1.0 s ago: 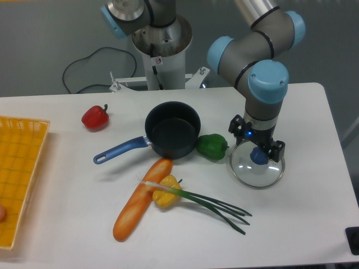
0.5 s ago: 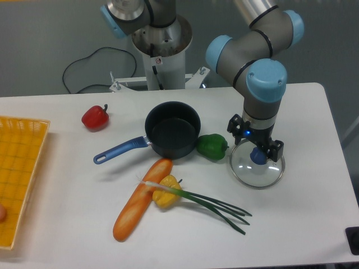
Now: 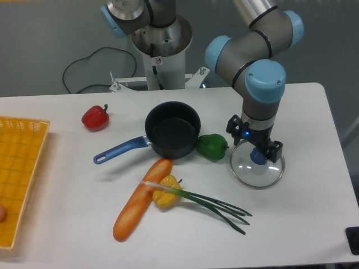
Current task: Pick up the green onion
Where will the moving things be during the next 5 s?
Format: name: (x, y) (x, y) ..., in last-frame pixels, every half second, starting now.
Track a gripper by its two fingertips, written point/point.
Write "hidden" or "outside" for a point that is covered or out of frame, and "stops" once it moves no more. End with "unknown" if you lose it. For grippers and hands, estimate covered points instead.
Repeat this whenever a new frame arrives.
green onion: (200, 201) (200, 201) (200, 201) (200, 201) (200, 201) (200, 201) (200, 201) (200, 201) (200, 201) (200, 193) (205, 174)
gripper: (265, 160)/(238, 143) (251, 165)/(223, 150) (228, 175)/(198, 163) (219, 191)/(191, 178) (198, 200)/(173, 182) (170, 204)/(156, 178) (162, 197)/(150, 171) (159, 196)/(148, 172) (158, 194)/(149, 176) (154, 189)/(150, 181) (155, 187)/(153, 183)

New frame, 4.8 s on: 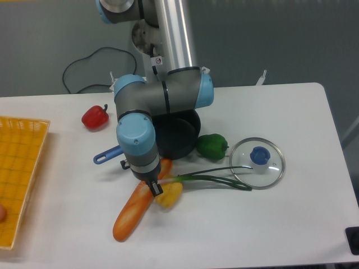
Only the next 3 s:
green onion: (201, 178) (213, 165) (225, 153) (230, 141) (232, 136) stops
gripper: (154, 187)/(152, 183) (162, 187)/(160, 183) (187, 164)/(184, 160) (195, 152)/(191, 149) (192, 148)/(189, 145) stops

